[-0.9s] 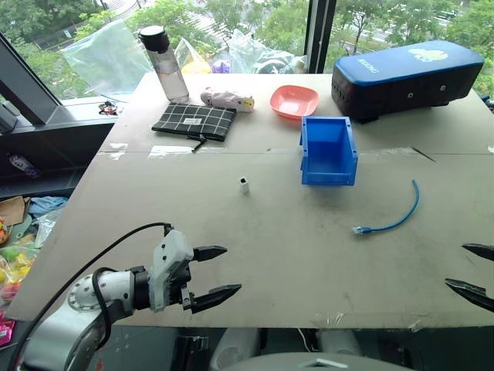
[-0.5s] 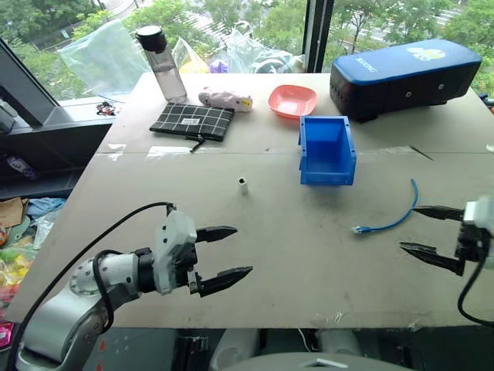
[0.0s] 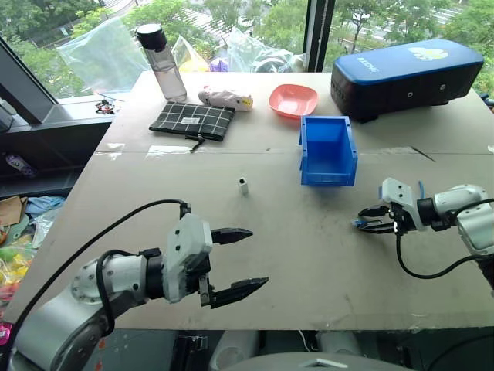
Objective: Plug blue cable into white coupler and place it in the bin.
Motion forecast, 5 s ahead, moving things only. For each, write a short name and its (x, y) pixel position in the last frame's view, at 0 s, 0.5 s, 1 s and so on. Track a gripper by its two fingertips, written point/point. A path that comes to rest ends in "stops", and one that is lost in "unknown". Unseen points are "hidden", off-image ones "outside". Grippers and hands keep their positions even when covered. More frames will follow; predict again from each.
blue network cable: (401, 218) (365, 219) (342, 217) (342, 217) (344, 199) (346, 187) (350, 180) (358, 182) (357, 177) (360, 179) (337, 174)
white coupler: (243, 185) (243, 185) (243, 185) (243, 185) hidden hidden hidden (243, 185) (243, 185) (243, 185) (269, 202)
left gripper: (253, 233)/(269, 279) (246, 220)/(266, 260) (261, 208)/(275, 243) (291, 209)/(299, 234) (299, 204)/(304, 216) (305, 201)/(308, 205) (299, 194)/(305, 200) (248, 169)/(264, 183) (228, 169)/(245, 189) (243, 175)/(252, 190) (271, 195)/(277, 209)
right gripper: (358, 214)/(358, 229) (321, 220)/(320, 228) (325, 212)/(321, 241) (367, 236)/(352, 264) (356, 228)/(338, 246) (322, 196)/(310, 201) (316, 191)/(312, 194) (322, 194)/(318, 196) (320, 191)/(316, 193) (323, 195)/(319, 197) (312, 200)/(308, 204)

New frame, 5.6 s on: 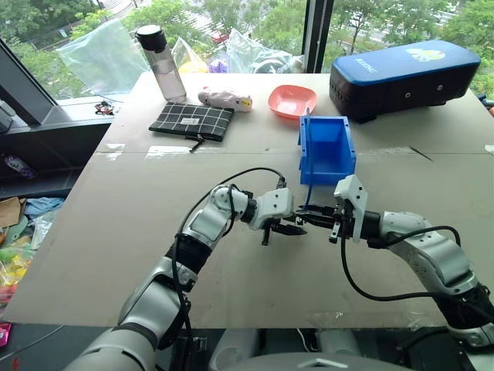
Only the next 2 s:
blue network cable: (310, 167) (304, 167) (294, 170) (301, 157) (336, 120)
white coupler: (299, 223) (299, 223) (299, 225) (303, 207) (315, 157)
left gripper: (303, 219)/(307, 233) (303, 219)/(308, 233) (303, 217)/(308, 235) (292, 201)/(301, 225) (266, 169)/(286, 193)
right gripper: (299, 207)/(295, 213) (300, 212)/(297, 220) (298, 215)/(295, 222) (304, 191)/(302, 197) (323, 132)/(320, 136)

